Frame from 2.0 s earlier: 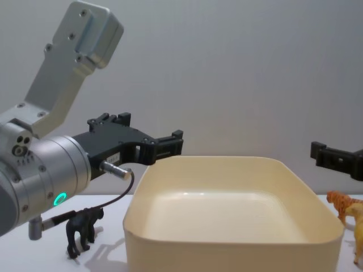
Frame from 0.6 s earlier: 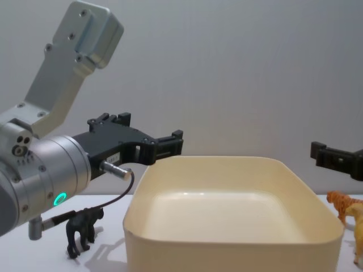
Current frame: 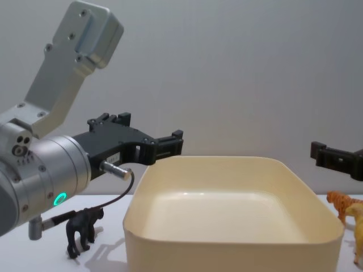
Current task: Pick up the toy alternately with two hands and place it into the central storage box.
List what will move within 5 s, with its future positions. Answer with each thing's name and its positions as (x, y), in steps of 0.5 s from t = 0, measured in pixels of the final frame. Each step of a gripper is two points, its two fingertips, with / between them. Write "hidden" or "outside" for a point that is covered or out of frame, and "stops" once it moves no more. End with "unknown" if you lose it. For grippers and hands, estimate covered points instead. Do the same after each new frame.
tan toy cow: (360, 232) (360, 232) (360, 232) (360, 232) (360, 232) (360, 232) (357, 231) (355, 224) (356, 212) (354, 156) (317, 163)
right gripper: (314, 152)/(361, 155) (315, 152)/(361, 155) (345, 154)/(362, 158) (352, 178)/(362, 180) (358, 201)/(362, 202) (351, 225)/(362, 223) (338, 242)/(362, 236) (345, 240)/(361, 234) (354, 227)/(362, 222) (349, 171)/(356, 168) (302, 148)/(325, 145)

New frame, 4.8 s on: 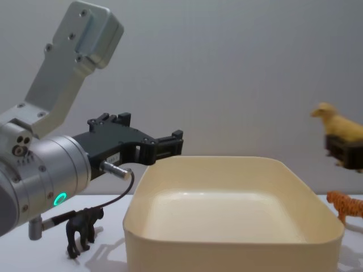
tan toy cow: (343, 133) (278, 208) (242, 225) (236, 225) stops
orange toy tiger: (349, 207) (349, 207) (349, 207) (349, 207) (349, 207) (349, 207) (349, 207) (349, 207) (352, 202) (350, 170) (339, 113)
right gripper: (328, 144)/(346, 142) (262, 154)/(293, 149) (253, 154)/(299, 147) (307, 150)/(351, 147) (354, 164)/(362, 163) (362, 185)/(362, 183) (354, 205)/(362, 200) (343, 217)/(362, 209) (347, 213)/(362, 208) (343, 181)/(358, 177) (327, 121)/(344, 118)

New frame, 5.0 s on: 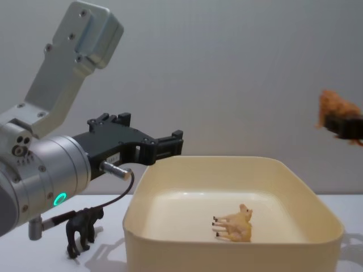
tan toy cow: (236, 224) (216, 223) (196, 221) stops
orange toy tiger: (339, 113) (312, 166) (285, 218) (279, 229) stops
left gripper: (125, 121)/(178, 142) (125, 121)/(178, 142) (125, 121)/(178, 142) (125, 121)/(178, 142) (122, 129)/(174, 150) (88, 148)/(143, 164) (60, 169)/(116, 180) (52, 190)/(107, 198) (47, 210)/(103, 215) (52, 224)/(104, 226) (69, 227)/(96, 228)
right gripper: (327, 121)/(344, 118) (281, 125)/(304, 122) (234, 129)/(263, 127) (265, 120)/(297, 118) (296, 112)/(331, 110) (307, 109)/(342, 107) (312, 108)/(347, 106) stops

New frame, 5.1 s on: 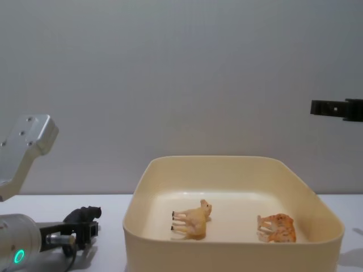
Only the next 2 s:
tan toy cow: (193, 220) (193, 220) (193, 220) (196, 217) (198, 214)
black toy panther: (80, 227) (83, 211) (107, 164) (163, 192) (219, 220)
left gripper: (73, 227)/(95, 229) (78, 212)/(98, 216) (102, 166)/(118, 172) (123, 149)/(145, 165) (144, 133)/(173, 158)

